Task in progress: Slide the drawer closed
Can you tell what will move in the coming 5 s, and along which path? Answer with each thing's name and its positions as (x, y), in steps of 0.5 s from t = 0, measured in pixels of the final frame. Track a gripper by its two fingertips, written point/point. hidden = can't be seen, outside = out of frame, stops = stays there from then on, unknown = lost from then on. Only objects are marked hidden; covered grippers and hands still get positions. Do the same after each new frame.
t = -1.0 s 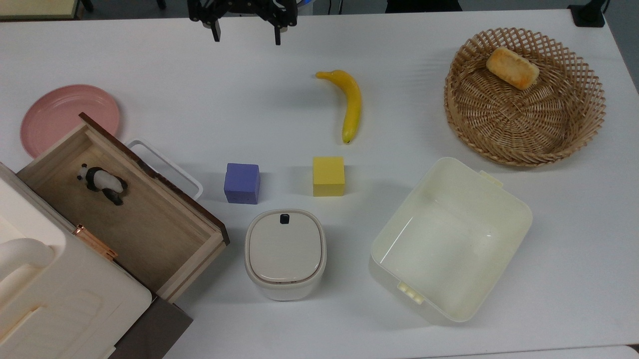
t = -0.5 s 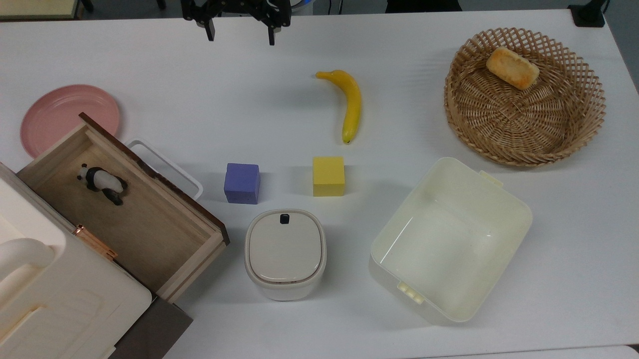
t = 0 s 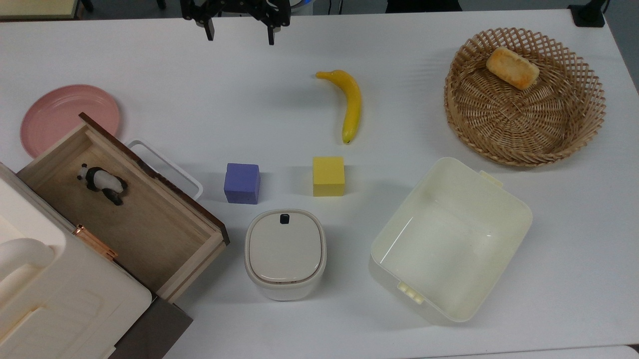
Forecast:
wooden drawer with white handle: (116, 210) (116, 210) (116, 210) (116, 210) (116, 210) (116, 210) (116, 210) (114, 212) (93, 228) (68, 247) (53, 260)
toy panda: (102, 183) (102, 183) (102, 183) (102, 183) (102, 183) (102, 183) (102, 183) (100, 185) (84, 198) hidden hidden
gripper: (214, 37)/(270, 41) (215, 37)/(269, 41) (238, 45)/(252, 45) (245, 48)/(245, 48) (230, 95)/(230, 95) (220, 154)/(220, 154) (194, 170)/(194, 171) (179, 173)/(179, 173) (155, 192)/(155, 193) (129, 208)/(130, 208) (115, 226)/(116, 227)

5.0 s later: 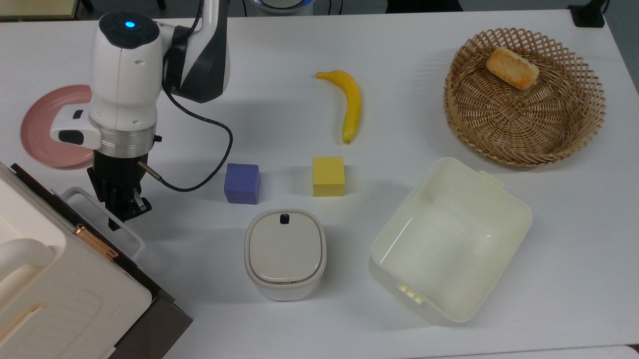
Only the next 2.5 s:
gripper: (116, 226)/(116, 226) (110, 232)/(110, 232) (109, 231)/(109, 232) (157, 188)/(158, 188) (234, 112)/(234, 112) (243, 43)/(267, 46)

